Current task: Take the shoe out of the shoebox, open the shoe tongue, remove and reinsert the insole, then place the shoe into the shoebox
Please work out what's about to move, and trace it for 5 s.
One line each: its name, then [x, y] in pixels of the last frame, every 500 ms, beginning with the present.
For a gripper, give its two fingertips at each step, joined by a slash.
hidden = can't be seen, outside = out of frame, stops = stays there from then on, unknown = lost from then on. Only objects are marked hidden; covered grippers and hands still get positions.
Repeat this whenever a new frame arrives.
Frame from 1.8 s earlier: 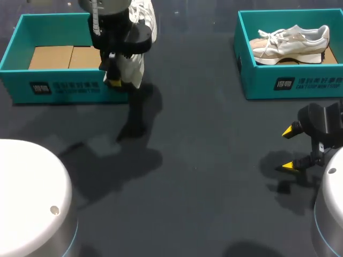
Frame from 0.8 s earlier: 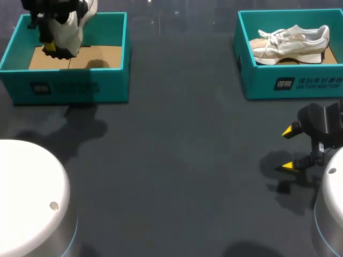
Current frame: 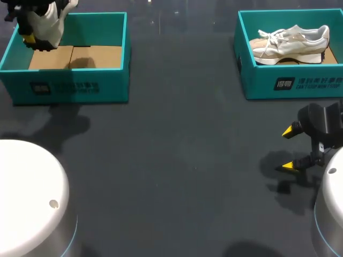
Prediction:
white and black sneaker: [49, 14] [26, 11] [25, 9] [28, 6] [36, 8] [44, 11] [49, 15] [51, 19] [53, 32] [54, 42] [55, 46]
robot's left gripper: [32, 39]/[30, 42] [10, 31]/[9, 34] [10, 28]/[8, 30] outside outside outside outside outside [6, 38]/[2, 38] [9, 47]/[5, 47] [9, 48]/[5, 48]

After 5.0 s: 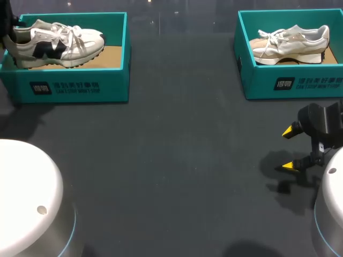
white and black sneaker: [55, 46] [57, 51] [64, 58] [66, 61] [68, 64] [70, 67] stops
robot's left gripper: [9, 48]/[5, 48] [12, 52]/[8, 51] [19, 61]/[14, 60] [21, 69]/[16, 68] [25, 73]/[21, 72] [28, 75]/[24, 74] [29, 77]/[25, 76] [33, 76]/[21, 74] [42, 71]/[16, 68] [39, 60]/[12, 59] [37, 46]/[9, 46]

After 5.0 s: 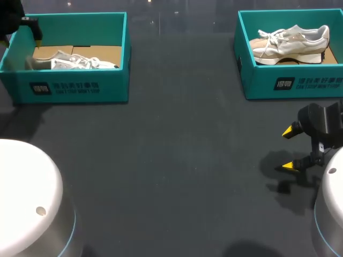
robot's left gripper: [37, 46]/[9, 46] [29, 35]/outside [23, 31]/outside stops
robot's right gripper: [285, 167]/[285, 140] [285, 167]/[285, 140] [285, 167]/[285, 140] [283, 159]/[285, 131] [285, 110]/[297, 90] [282, 99]/[297, 82] [291, 51]/[316, 40] [289, 39]/[318, 34] [298, 19]/[328, 16] [301, 17]/[329, 18] [312, 21]/[337, 25]

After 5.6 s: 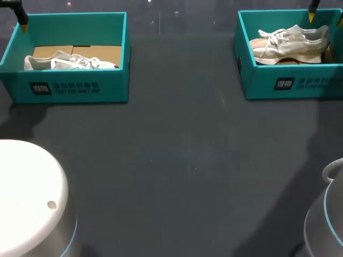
robot's right gripper: [311, 22]/[335, 26] [313, 26]/[337, 30] [312, 29]/[336, 32] [311, 32]/[336, 34] [314, 36]/[331, 37] [312, 39]/[329, 39] [313, 42]/[329, 42] [316, 42]/[327, 43] [315, 44]/[326, 44] [318, 45]/[325, 45] [320, 39]/[327, 40]

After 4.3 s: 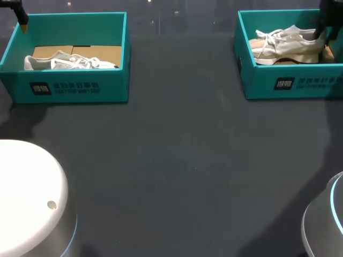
white and beige sneaker: [287, 47] [288, 42] [289, 38] [290, 34] [293, 31] [296, 28] [302, 26] [305, 23] [304, 20] [304, 15] [307, 7]
robot's right gripper: [317, 45]/[325, 45] [319, 43]/[326, 43] [323, 38]/[328, 38] [327, 34]/[332, 34] [332, 30]/[337, 30] [335, 27]/[340, 27] [341, 23]/outside outside outside outside outside

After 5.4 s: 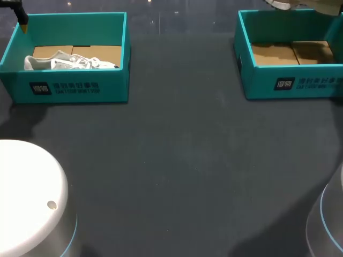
white and beige sneaker: [308, 2] [311, 1] [309, 2] [303, 7] [297, 20] [286, 35] [274, 62] [263, 89] [233, 116] [224, 127] [197, 157]
robot's right gripper: outside outside outside outside outside [341, 35]/outside [334, 63]/[341, 63] [319, 84]/[325, 84] [290, 113]/[296, 113] [279, 130]/[285, 130] [252, 152]/[258, 152]

